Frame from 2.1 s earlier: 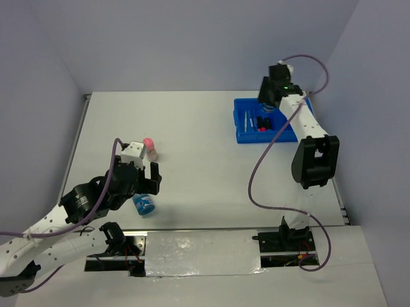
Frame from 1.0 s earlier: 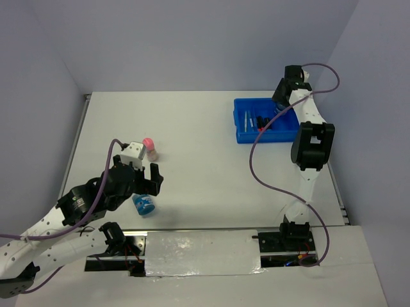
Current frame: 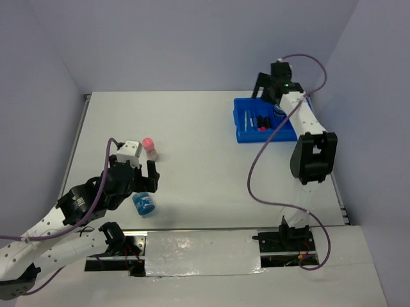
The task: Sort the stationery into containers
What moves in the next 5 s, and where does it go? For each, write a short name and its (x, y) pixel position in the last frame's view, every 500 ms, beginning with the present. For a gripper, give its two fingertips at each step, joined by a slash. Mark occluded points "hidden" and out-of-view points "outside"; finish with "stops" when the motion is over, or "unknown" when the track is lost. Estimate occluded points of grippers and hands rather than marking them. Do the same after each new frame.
blue jar with patterned lid: (143, 203) (143, 203) (143, 203) (143, 203) (144, 202) (152, 195) (186, 191) (197, 196) (196, 190) (197, 188) (211, 172)
robot's left gripper: (134, 170)/(158, 174) (84, 173)/(107, 160) (114, 193)/(133, 178) (130, 213)/(149, 200) (135, 215)/(152, 204) (144, 207)/(160, 200) (178, 196)/(190, 202) (190, 194)/(201, 206) (189, 187)/(200, 200) (190, 187)/(201, 200) (186, 178)/(204, 190)
robot's right gripper: (255, 97)/(274, 102) (172, 168)/(192, 160) (179, 173)/(201, 168) (189, 175)/(211, 170) (190, 178)/(212, 173) (193, 179)/(214, 173) (190, 174)/(209, 170) (190, 178)/(208, 175) (186, 191)/(202, 186) (186, 190)/(198, 187) (200, 172)/(214, 170)

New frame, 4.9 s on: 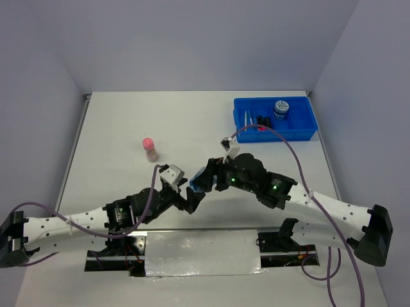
blue jar with patterned lid: (202, 180) (257, 133) (279, 113) (283, 113) (283, 114) (282, 118) stops
clear tube with pink cap: (150, 150) (150, 150) (150, 150) (150, 150) (150, 150) (150, 150) (150, 150) hidden hidden hidden (167, 151)
robot's left gripper: (187, 179)/(204, 193) (169, 176)/(191, 183) (154, 178)/(176, 189) (153, 179)/(174, 190) (153, 180)/(174, 191) (152, 180)/(174, 190) (139, 171)/(163, 172) (137, 157)/(159, 152) (138, 153)/(155, 148) (142, 147)/(152, 144) (159, 145)/(170, 144)
robot's right gripper: (194, 180)/(207, 177) (253, 123)/(269, 129) (281, 101)/(294, 110) (281, 108)/(294, 115) (280, 108)/(293, 116) (278, 106)/(295, 116) (252, 97)/(272, 103) (211, 144)/(230, 141) (218, 154)/(235, 149) (217, 158)/(233, 152) (212, 170)/(225, 158)

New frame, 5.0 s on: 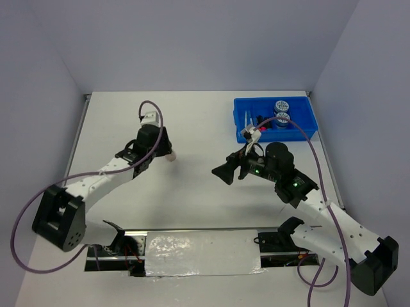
clear tube with pink cap: (166, 150) (196, 158) (199, 160) (207, 150) (262, 116) hidden hidden hidden (297, 117) stops
robot's left gripper: (159, 145)/(170, 144) (194, 151)/(199, 154) (199, 156)/(200, 160) (196, 150)/(204, 154) (127, 137)/(150, 130) (132, 170)/(155, 171) (134, 168)/(156, 170) (134, 168)/(157, 170) (130, 167)/(153, 167) (109, 162)/(133, 157) (92, 160)/(116, 151)
robot's right gripper: (212, 170)/(225, 158) (211, 172)/(221, 159) (200, 178)/(207, 166) (197, 175)/(201, 168) (256, 126)/(268, 127) (292, 113)/(304, 113) (299, 115)/(310, 115) (296, 111)/(316, 112) (286, 107)/(306, 109) (256, 120)/(278, 121) (282, 148)/(307, 149)

